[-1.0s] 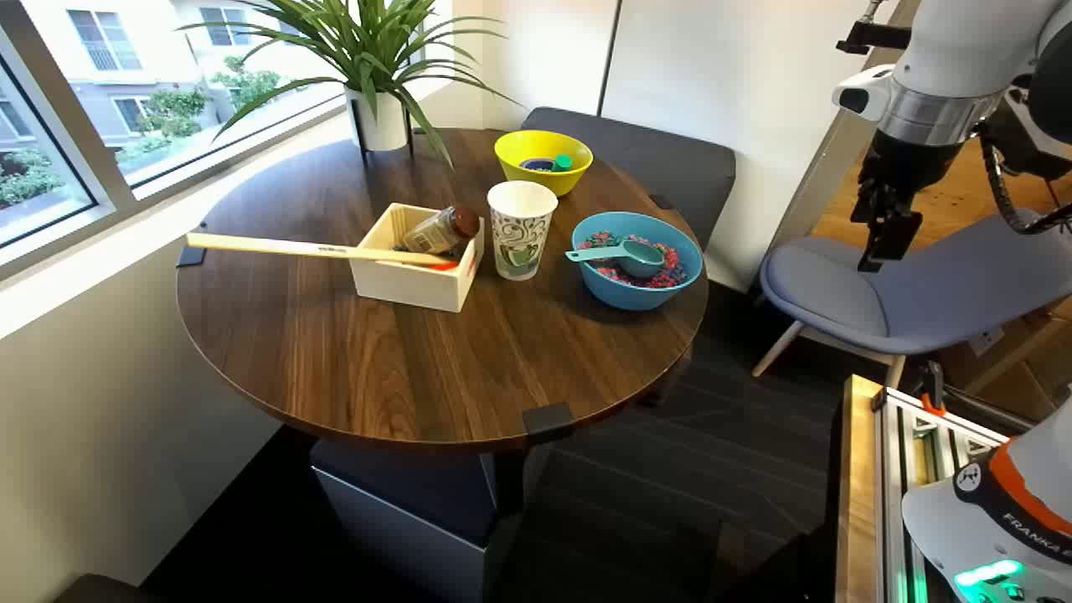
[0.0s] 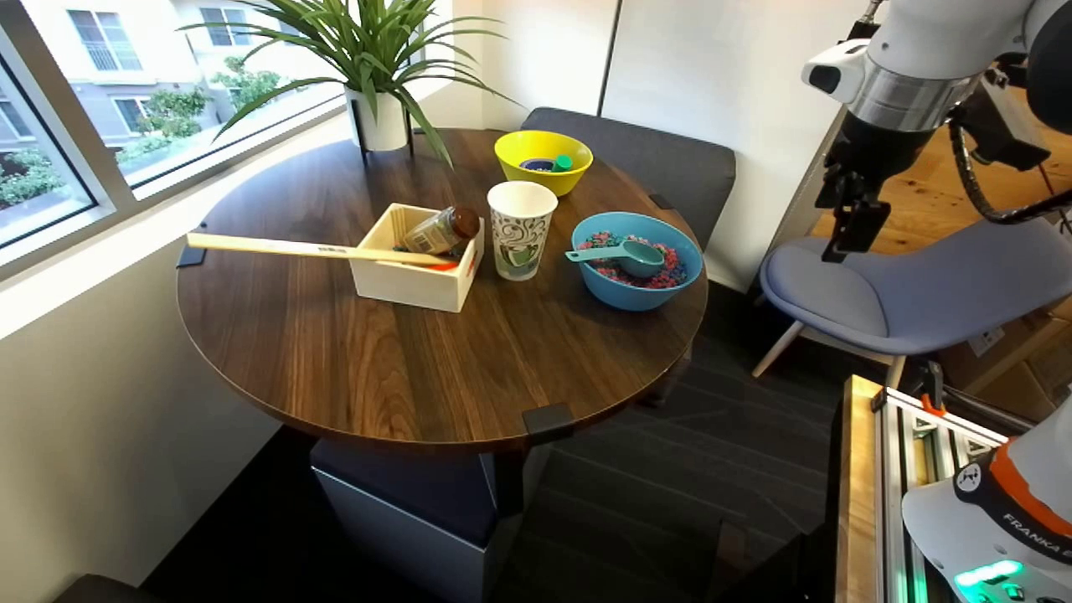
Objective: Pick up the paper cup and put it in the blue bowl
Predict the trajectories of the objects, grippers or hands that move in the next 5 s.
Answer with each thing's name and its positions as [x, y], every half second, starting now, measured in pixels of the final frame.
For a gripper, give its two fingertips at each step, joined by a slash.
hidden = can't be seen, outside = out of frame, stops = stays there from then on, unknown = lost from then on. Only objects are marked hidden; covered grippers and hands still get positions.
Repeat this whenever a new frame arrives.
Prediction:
patterned paper cup: [521, 230] [521, 230] [521, 230] [521, 230] [521, 230] [521, 230] [521, 230] [520, 228] [516, 196] [535, 84] [589, 110]
gripper: [821, 206]/[829, 257] [713, 153]/[701, 209] [701, 142]/[685, 195] [674, 139]/[638, 170] [619, 173]/[567, 192] [586, 169]/[531, 180] [572, 200]/[528, 207] [550, 217]/[537, 219] [537, 188]/[536, 189] [557, 79]/[555, 78] [603, 96]/[601, 96]

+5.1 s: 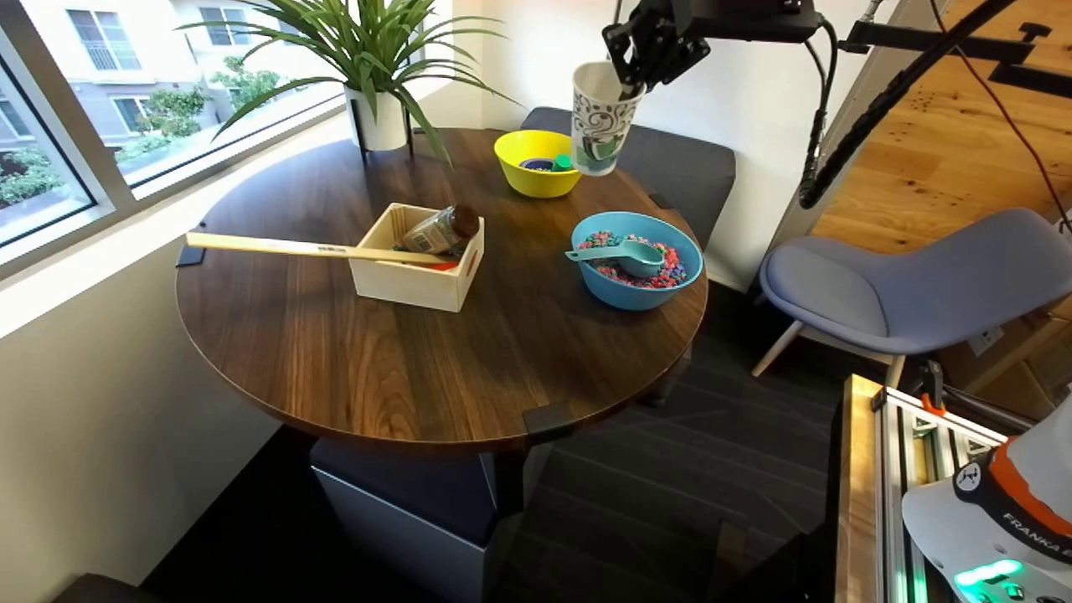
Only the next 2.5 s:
patterned paper cup: [603, 117] [598, 166] [604, 178] [610, 188] [623, 213] [623, 221]
gripper: [627, 105]/[626, 105] [624, 156]/[622, 156] [623, 161]/[621, 162] [632, 173]/[631, 173] [646, 198]/[645, 199] [650, 202]/[629, 209]

